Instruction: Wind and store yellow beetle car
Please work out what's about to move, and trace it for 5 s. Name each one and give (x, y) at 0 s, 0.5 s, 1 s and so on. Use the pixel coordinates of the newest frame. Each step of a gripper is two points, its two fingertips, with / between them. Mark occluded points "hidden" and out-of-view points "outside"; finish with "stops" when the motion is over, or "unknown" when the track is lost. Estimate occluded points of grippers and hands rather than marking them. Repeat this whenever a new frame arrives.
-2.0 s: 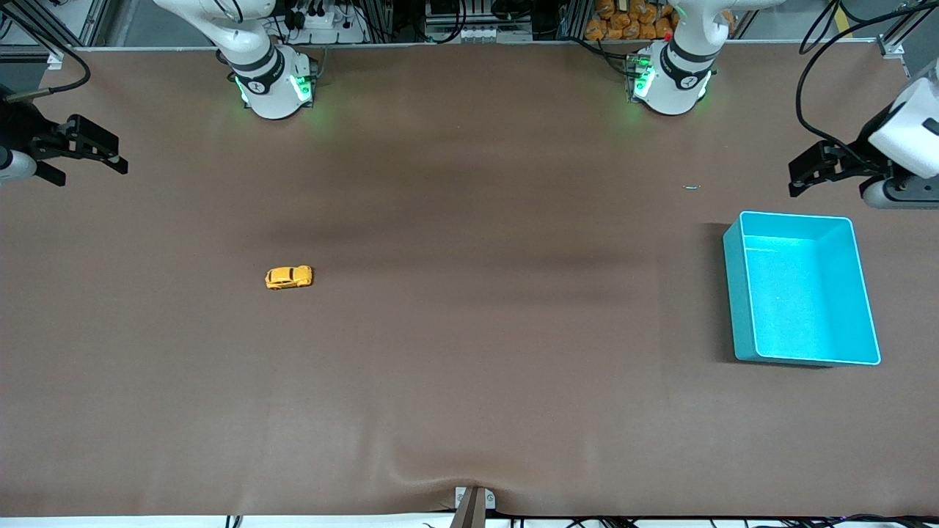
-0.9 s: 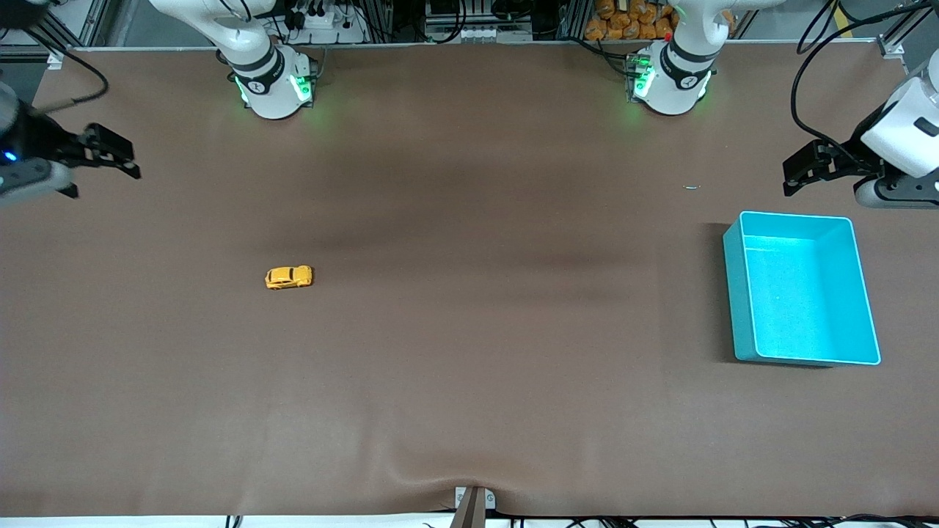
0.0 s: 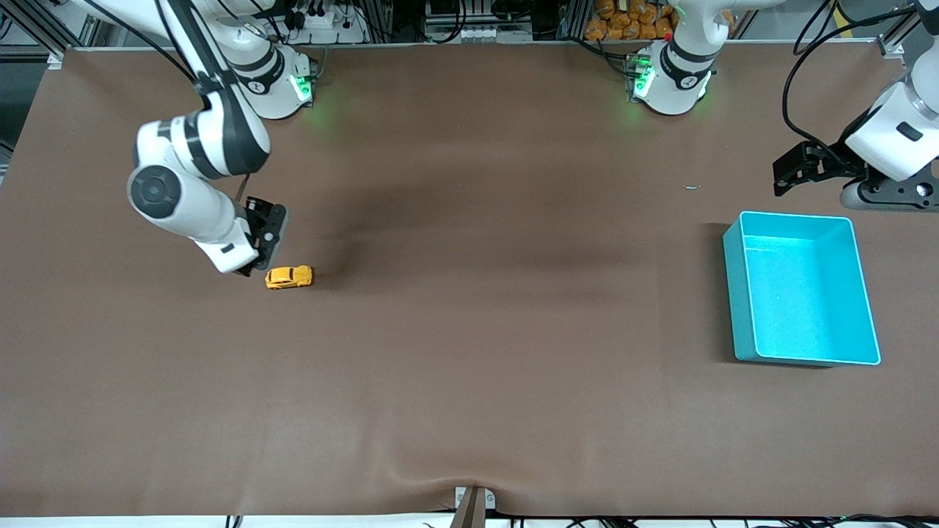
yellow beetle toy car: (289, 277) (289, 277) (289, 277) (289, 277) (286, 277) (284, 277) (277, 277) (270, 277) (262, 278) (255, 279) (250, 279)
robot's left gripper: (778, 192)/(842, 194) (778, 192)/(841, 194) (778, 192)/(841, 194) (775, 193)/(838, 195) (735, 189)/(798, 196) (717, 215)/(778, 222) (660, 252)/(718, 259) (668, 261)/(724, 265) (651, 262)/(700, 258) (639, 270)/(681, 254) (660, 276)/(699, 257)
robot's right gripper: (257, 262)/(271, 223) (273, 280)/(279, 242) (284, 288)/(287, 251) (287, 285)/(288, 256) (286, 280)/(287, 264) (284, 280)/(285, 265) (276, 281)/(277, 266) (268, 282)/(269, 267) (262, 284)/(263, 266) (254, 285)/(255, 267) (251, 285)/(252, 267)

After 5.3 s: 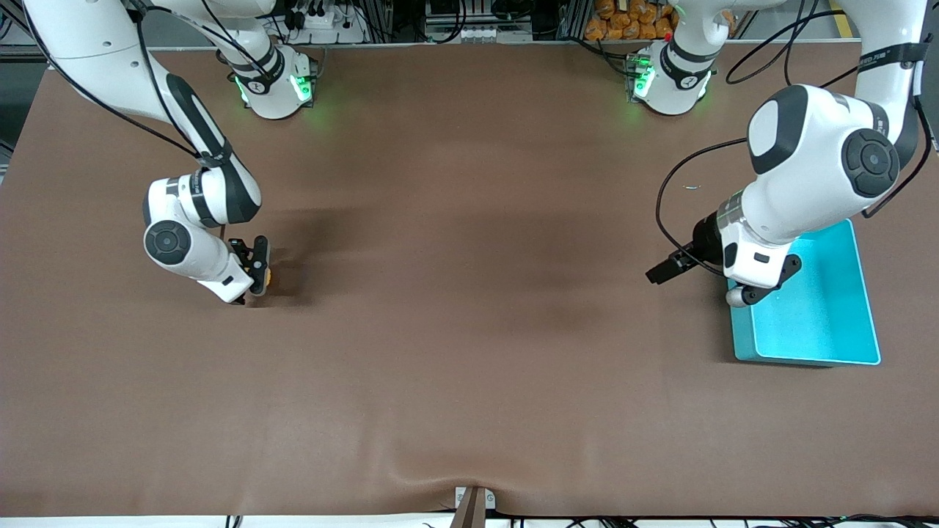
yellow beetle toy car: (248, 279) (238, 279) (248, 279) (330, 276) (474, 265) (564, 255) (583, 253) (589, 253) stops
robot's left gripper: (651, 278)/(685, 255) (641, 289)/(665, 258) (641, 294)/(663, 260) (641, 297)/(660, 261) (637, 299)/(651, 260) (639, 289)/(647, 248) (652, 265)/(657, 225) (606, 248)/(606, 212) (596, 259)/(591, 224) (591, 260)/(587, 226) (591, 264)/(587, 230)
robot's right gripper: (246, 285)/(248, 268) (237, 286)/(239, 268) (212, 297)/(218, 267) (200, 298)/(209, 260) (198, 294)/(207, 255) (174, 293)/(189, 253) (80, 272)/(122, 235) (45, 248)/(96, 221) (34, 197)/(92, 190) (72, 182)/(131, 176) (70, 182)/(132, 176)

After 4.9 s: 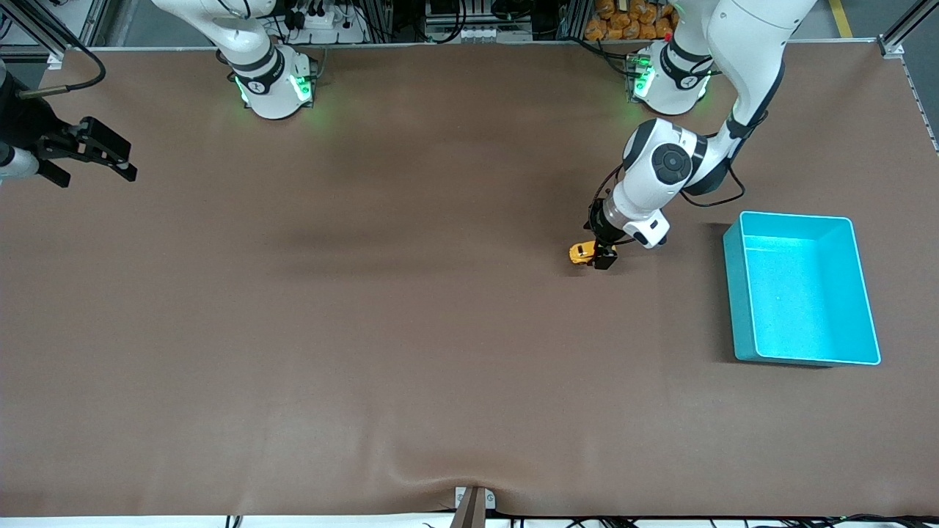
yellow beetle toy car: (593, 252) (593, 254) (597, 262) (626, 279) (688, 291) (739, 298) (782, 295) (807, 289) (802, 292) (795, 295) (789, 298)
robot's left gripper: (591, 263)/(587, 229) (592, 265)/(589, 245) (595, 272)/(594, 254) (625, 288)/(626, 268) (687, 302)/(693, 282) (731, 305)/(741, 288) (773, 299)/(791, 290) (797, 288)/(818, 287) (786, 285)/(806, 285) (781, 287)/(801, 286) (780, 296)/(800, 295)
robot's right gripper: (72, 182)/(133, 176) (70, 183)/(131, 176) (57, 196)/(121, 190) (65, 200)/(128, 194) (62, 200)/(125, 194) (65, 203)/(128, 197) (70, 208)/(132, 202) stops

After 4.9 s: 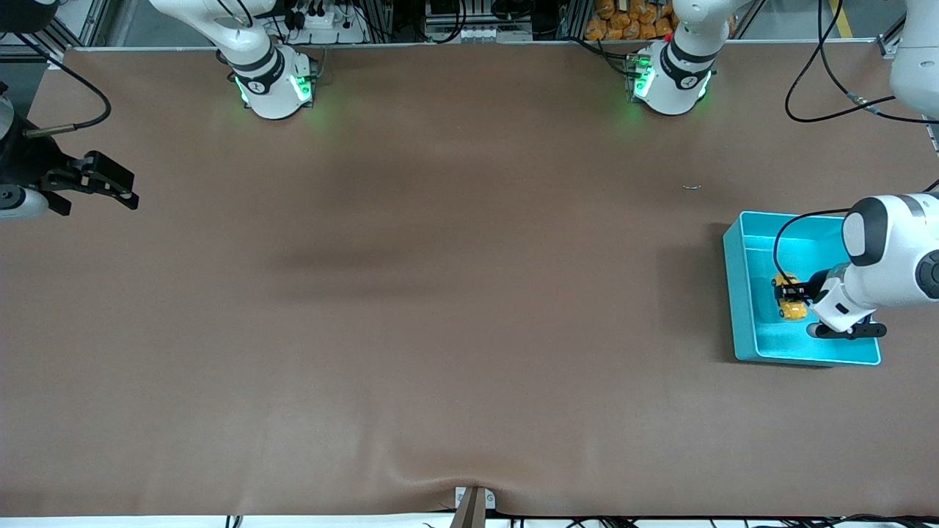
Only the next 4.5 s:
robot's left gripper: (779, 295)/(798, 294) (779, 297)/(810, 295) (778, 304)/(824, 304) (782, 288)/(838, 291) (785, 247)/(845, 247) (790, 201)/(852, 200) (797, 188)/(861, 185) (779, 178)/(842, 178) (776, 176)/(839, 177) unknown

